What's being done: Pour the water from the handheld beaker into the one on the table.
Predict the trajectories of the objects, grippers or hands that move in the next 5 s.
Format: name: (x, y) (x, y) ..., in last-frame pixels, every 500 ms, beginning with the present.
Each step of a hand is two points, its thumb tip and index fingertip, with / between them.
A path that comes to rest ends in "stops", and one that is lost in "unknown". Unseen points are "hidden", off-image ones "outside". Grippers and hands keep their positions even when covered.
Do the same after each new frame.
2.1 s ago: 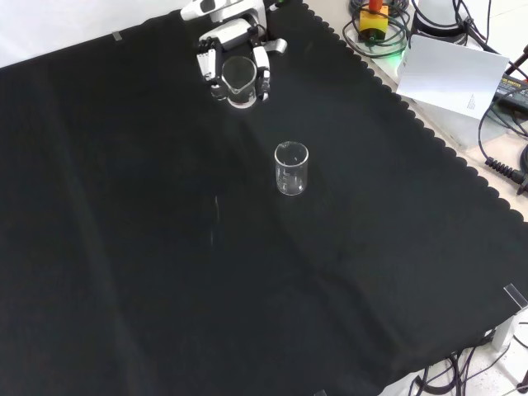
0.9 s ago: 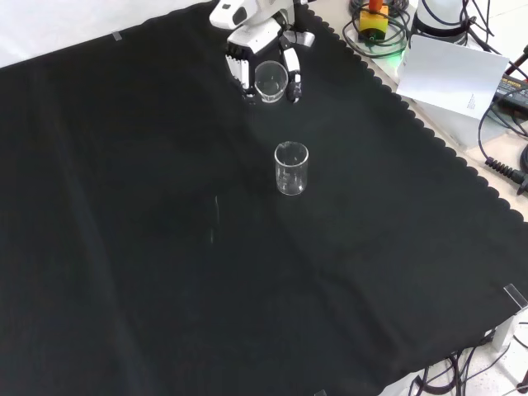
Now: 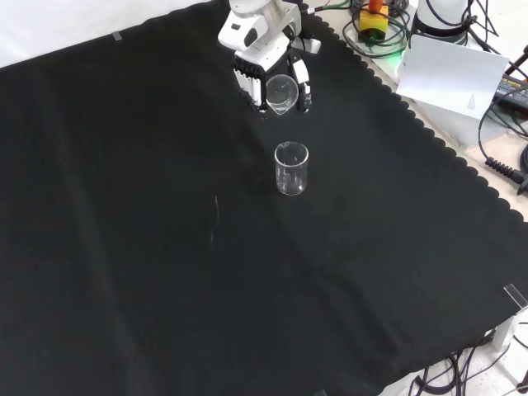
clear glass beaker: (281, 94) (281, 103) (284, 110) (288, 112) (293, 116) stops
white five-fingered robot hand: (304, 108)/(263, 114) (303, 115)/(263, 123) (307, 121)/(267, 129) (312, 123)/(272, 133) (317, 127)/(278, 138) (319, 128)/(281, 141) (318, 127)/(281, 141) (318, 128)/(282, 144) stops

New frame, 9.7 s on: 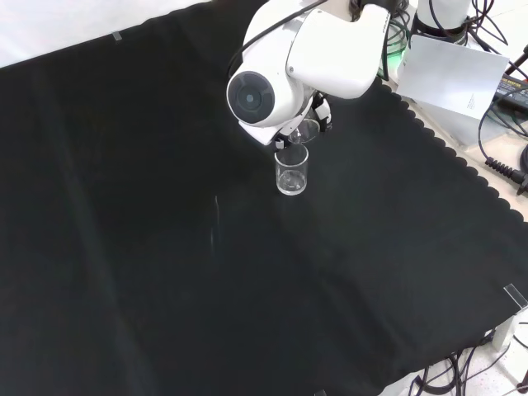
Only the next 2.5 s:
clear glass beaker: (303, 121) (302, 120) (300, 118) (298, 116) (298, 114) (296, 109)
white five-fingered robot hand: (328, 130)/(290, 147) (326, 128)/(288, 146) (324, 125)/(286, 143) (322, 123)/(284, 141) (322, 121)/(284, 138) (319, 116)/(280, 132)

